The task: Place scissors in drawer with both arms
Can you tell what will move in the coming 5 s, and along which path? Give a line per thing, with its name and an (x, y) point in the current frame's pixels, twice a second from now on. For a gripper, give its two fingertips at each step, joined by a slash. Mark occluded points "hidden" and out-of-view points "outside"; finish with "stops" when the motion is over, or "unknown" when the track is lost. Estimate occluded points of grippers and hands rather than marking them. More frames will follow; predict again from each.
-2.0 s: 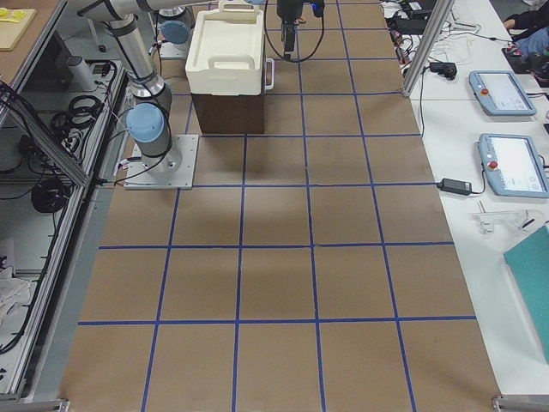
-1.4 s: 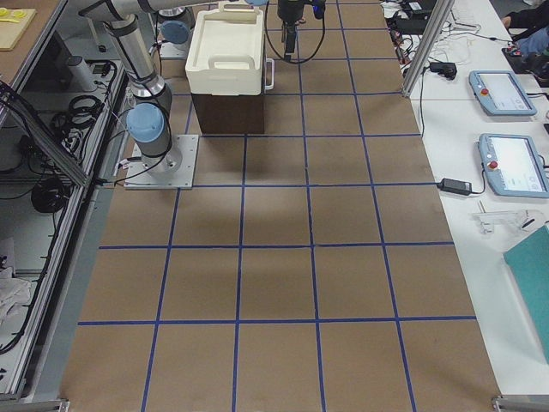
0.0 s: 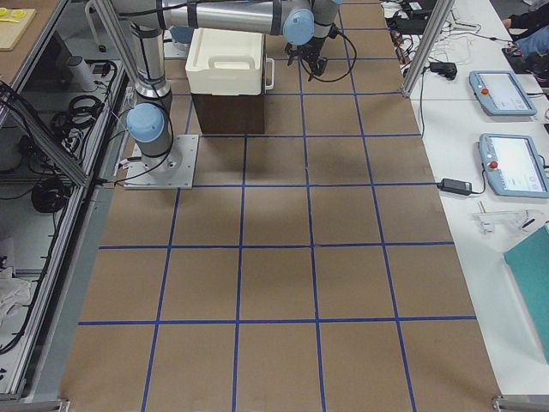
wooden drawer with white handle: (242, 77) (242, 77) (242, 77) (242, 77) (242, 77) (243, 77) (244, 77) (244, 77) (253, 77) (261, 77) (270, 77)
left gripper: (310, 81)/(289, 65) (309, 81)/(287, 69) (308, 81)/(285, 72) (301, 79)/(279, 71) (294, 77)/(274, 71) (292, 79)/(274, 73) (289, 81)/(274, 76) (287, 83)/(274, 78) (295, 82)/(281, 78) (304, 81)/(290, 78) (312, 80)/(298, 77)

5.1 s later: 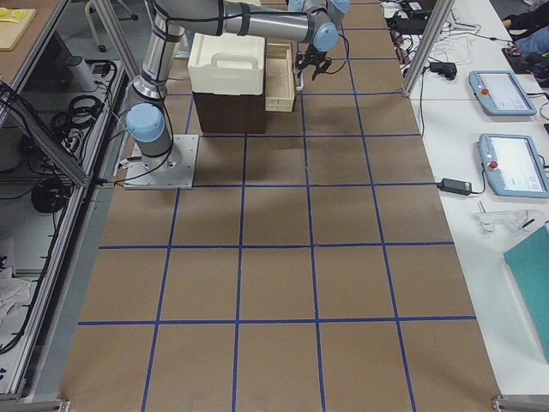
wooden drawer with white handle: (271, 77) (277, 78) (283, 79) (289, 80) stops
left gripper: (313, 80)/(298, 77) (320, 80)/(305, 78) (326, 81)/(311, 79) (333, 81)/(317, 80) (339, 73)/(319, 70) (344, 63)/(321, 60) (339, 57)/(317, 53) (317, 59)/(306, 54) (297, 61)/(295, 54) (288, 64)/(288, 57) (284, 65)/(284, 58)

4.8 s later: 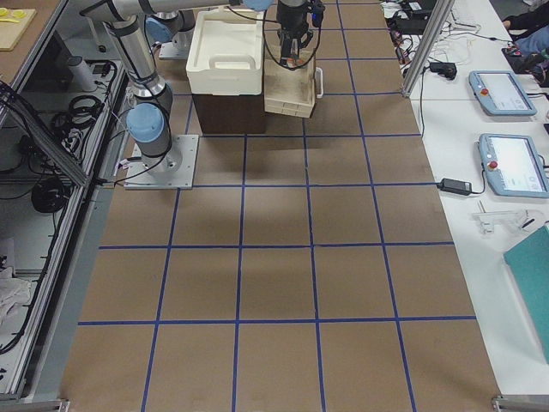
orange-handled scissors: (292, 58) (290, 67) (289, 75) (289, 79) (291, 82) stops
right gripper: (291, 58)/(295, 58) (289, 66)/(293, 66) (286, 74)/(291, 74) (287, 65)/(297, 65) (289, 50)/(306, 50) (290, 39)/(312, 39) outside outside outside outside outside

